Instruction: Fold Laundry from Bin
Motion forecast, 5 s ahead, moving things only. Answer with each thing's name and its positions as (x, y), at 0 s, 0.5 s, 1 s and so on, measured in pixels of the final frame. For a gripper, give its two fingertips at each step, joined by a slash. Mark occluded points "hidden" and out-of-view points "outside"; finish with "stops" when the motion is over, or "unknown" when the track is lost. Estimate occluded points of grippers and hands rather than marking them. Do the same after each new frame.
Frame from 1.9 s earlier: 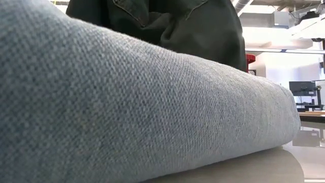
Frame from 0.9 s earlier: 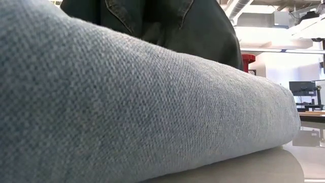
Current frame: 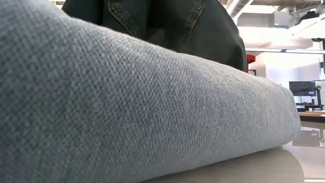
dark blue jeans: (164, 29) (180, 29) (183, 29) (183, 29) (186, 28) (181, 24) (171, 22) (160, 22) (156, 22) (155, 23) (144, 23)

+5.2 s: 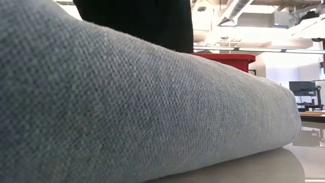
dark blue jeans: (139, 23) (134, 23) (126, 23) (117, 21) (167, 22) (207, 23) (222, 38) (207, 28) (153, 23) (108, 18) (101, 18)

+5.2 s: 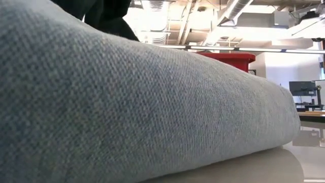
dark blue jeans: (97, 17) (96, 17) (105, 17) (114, 18) (123, 18) (119, 19) (120, 19) (114, 18) (102, 14) (143, 19) (174, 22)
robot's right gripper: outside outside outside outside outside outside (144, 4)/(144, 4) outside outside outside outside

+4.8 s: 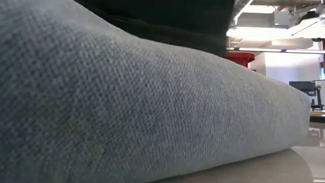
dark blue jeans: (165, 21) (176, 23) (184, 25) (219, 30) (247, 29) (261, 32) (256, 32) (257, 32) (255, 32) (257, 32) (258, 32)

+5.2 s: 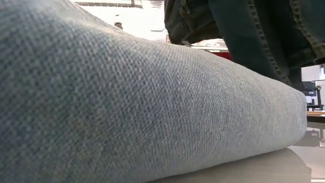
dark blue jeans: (259, 33) (256, 33) (251, 33) (241, 33) (236, 35) (234, 39) (234, 48) (234, 54) (234, 53) (230, 52) (229, 51)

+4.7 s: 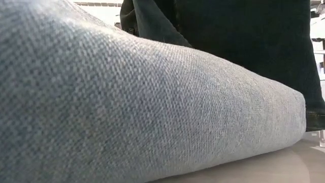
dark blue jeans: (229, 51) (229, 51) (230, 52) (247, 40) (251, 34) (249, 35) (258, 36) (260, 36) (245, 36) (223, 35) (201, 33)

